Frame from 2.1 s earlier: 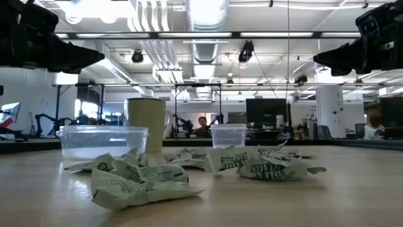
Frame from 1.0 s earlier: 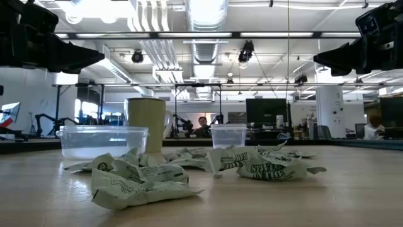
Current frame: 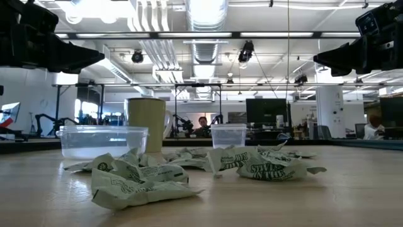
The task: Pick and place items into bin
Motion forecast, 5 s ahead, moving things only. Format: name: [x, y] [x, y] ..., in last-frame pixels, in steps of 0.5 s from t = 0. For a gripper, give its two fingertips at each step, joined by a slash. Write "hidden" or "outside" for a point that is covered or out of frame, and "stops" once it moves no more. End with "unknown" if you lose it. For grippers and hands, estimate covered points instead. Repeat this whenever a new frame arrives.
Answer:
robot's left gripper: [102, 63]/[98, 62] [102, 63]/[98, 62] [102, 63]/[98, 62] [102, 63]/[98, 62] [103, 61]/[98, 60] [103, 62]/[98, 60] [102, 32]/[98, 27] [91, 26]/[77, 18] outside outside outside
robot's right gripper: [317, 59]/[314, 61] [317, 59]/[314, 61] [317, 59]/[314, 61] [316, 55]/[314, 59] [316, 56]/[313, 59] [316, 55]/[313, 57] [316, 43]/[313, 46] [325, 37]/[321, 40] [326, 25]/[322, 27] [330, 3]/[326, 6] outside/[310, 2]

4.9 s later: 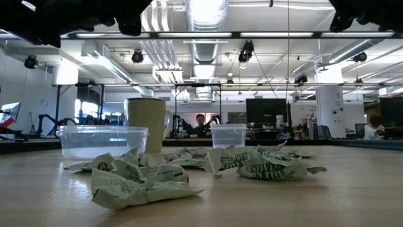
robot's left gripper: outside [154, 2]/outside [149, 15]/[137, 9] [145, 28]/[134, 23] [144, 31]/[132, 26] [143, 33]/[132, 28] [141, 35]/[129, 29] stops
robot's right gripper: outside [287, 14]/[283, 17] [290, 52]/[285, 54] [301, 112]/[297, 113] [306, 129]/[300, 128] [309, 145]/[301, 143] [311, 160]/[304, 157] [310, 155]/[304, 154] [310, 154]/[301, 151] [311, 161]/[302, 157] [307, 158]/[306, 157]

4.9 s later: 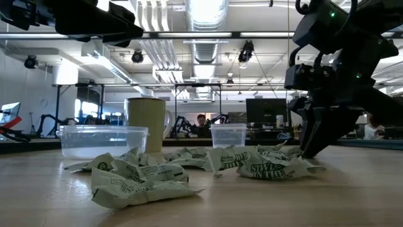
small paper scrap: [297, 153] [297, 148] [275, 104] [248, 104] [228, 110] [226, 139] [225, 146] stops
robot's left gripper: [141, 34]/[128, 30] [141, 34]/[128, 30] [142, 30]/[130, 27] [144, 26]/[132, 22] [146, 22]/[134, 18] [146, 22]/[134, 18] [129, 60]/[113, 56] [144, 101]/[127, 100] [154, 135]/[139, 138] [143, 146]/[128, 149] [135, 151]/[123, 153]
robot's right gripper: [308, 159]/[305, 158] [314, 150]/[314, 149] [277, 104]/[277, 104] [242, 97]/[242, 97] [228, 113]/[228, 113] [230, 116]/[230, 115] [240, 95]/[238, 94] [261, 65]/[257, 66] [271, 63]/[267, 64] stops

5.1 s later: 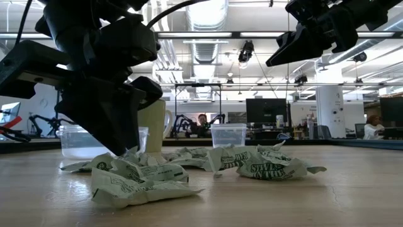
crumpled paper scrap: [132, 158] [133, 158] [130, 158] [148, 140] [156, 123] [124, 110] [110, 116] [96, 124] [95, 133] [93, 143] [92, 150]
robot's left gripper: [134, 151]/[125, 153] [134, 151]/[129, 152] [130, 154]/[126, 154] [142, 146]/[142, 146] [166, 109]/[166, 109] [126, 105]/[126, 105] [114, 110]/[114, 110] [100, 119]/[100, 120] [106, 107]/[102, 112] [111, 100]/[106, 105] [114, 95]/[109, 100]
robot's right gripper: [271, 65]/[268, 65] [272, 65]/[268, 66] [271, 66]/[268, 66] [271, 66]/[269, 66] [272, 67]/[269, 67] [272, 68]/[270, 68] [272, 68]/[270, 68] [274, 70]/[271, 71] [274, 70]/[271, 71] [276, 114]/[273, 113] [281, 141]/[273, 136]

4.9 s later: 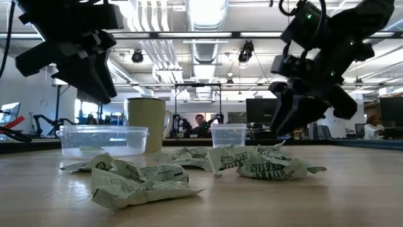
crumpled paper scrap: [272, 148] [273, 148] [274, 147] [270, 141] [249, 113] [234, 106] [230, 117] [229, 127] [228, 137] [228, 141] [228, 141]
robot's left gripper: [114, 95]/[109, 100] [115, 94]/[111, 99] [116, 94]/[112, 98] [116, 94]/[112, 99] [116, 94]/[112, 99] [119, 92]/[115, 97] [121, 91]/[116, 96] [125, 89]/[120, 94] [130, 88]/[120, 91] [129, 90]/[116, 91] [111, 137]/[92, 144]
robot's right gripper: [279, 136]/[272, 133] [279, 143]/[273, 138] [281, 153]/[276, 148] [279, 150]/[279, 150] [253, 113]/[253, 113] [234, 107]/[234, 107] [230, 117]/[230, 117] [232, 107]/[231, 104] [250, 82]/[249, 81] [259, 86]/[257, 85] [261, 88]/[259, 87]

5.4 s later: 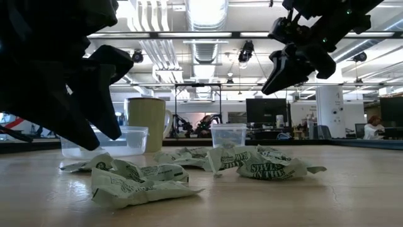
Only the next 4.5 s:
paper scrap with round logo: [89, 164] [89, 164] [94, 164] [96, 144] [98, 123] [98, 112] [97, 113] [95, 132] [94, 151] [94, 151]
robot's left gripper: [116, 137]/[99, 145] [114, 159]/[98, 170] [108, 164]/[108, 164] [147, 92]/[147, 93] [115, 94]/[115, 94] [110, 104]/[110, 104] [108, 108]/[108, 108] [105, 110]/[102, 115] [123, 72]/[118, 81] [121, 41]/[119, 46]
robot's right gripper: [266, 94]/[264, 93] [267, 96]/[266, 95] [267, 96]/[266, 95] [267, 96]/[266, 95] [268, 96]/[266, 96] [268, 96]/[266, 96] [268, 96]/[267, 96] [269, 96]/[267, 96] [275, 113]/[272, 113] [267, 136]/[263, 135]

